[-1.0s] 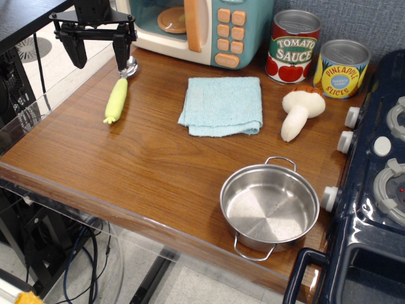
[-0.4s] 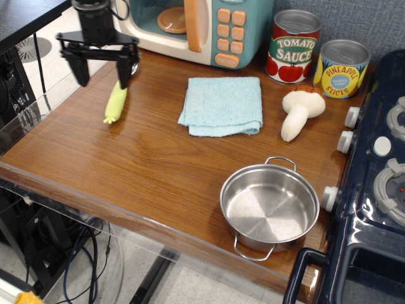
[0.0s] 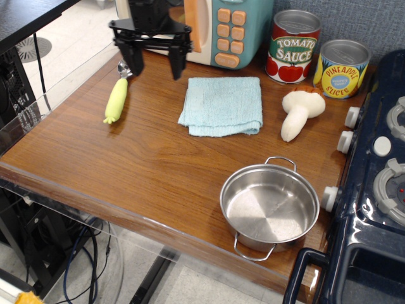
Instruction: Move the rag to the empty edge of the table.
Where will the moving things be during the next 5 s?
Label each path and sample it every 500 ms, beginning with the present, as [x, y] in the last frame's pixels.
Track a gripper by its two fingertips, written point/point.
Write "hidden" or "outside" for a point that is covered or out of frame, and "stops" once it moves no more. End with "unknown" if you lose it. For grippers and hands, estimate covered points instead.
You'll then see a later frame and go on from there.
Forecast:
light blue rag: [222, 106] [222, 106] [222, 106] [222, 106] [218, 115] [207, 138] [174, 167] [135, 171] [108, 155] [84, 146] [75, 144]
black robot gripper: [137, 75]/[177, 79] [175, 79]/[213, 86] [201, 87]/[237, 96] [208, 98]/[241, 108] [203, 108]/[236, 120] [193, 128]/[226, 145] [160, 155]/[194, 173] [120, 161]/[156, 176] [90, 148]/[128, 156] [65, 141]/[104, 146] [54, 136]/[95, 140]

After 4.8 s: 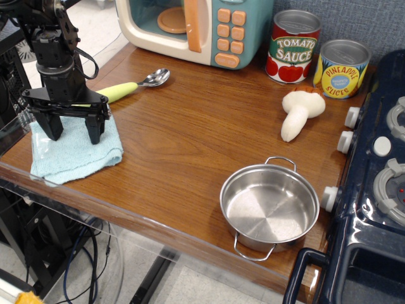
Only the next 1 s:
black robot gripper: [55, 139]/[96, 143] [53, 128]/[95, 132] [54, 104]/[98, 108]

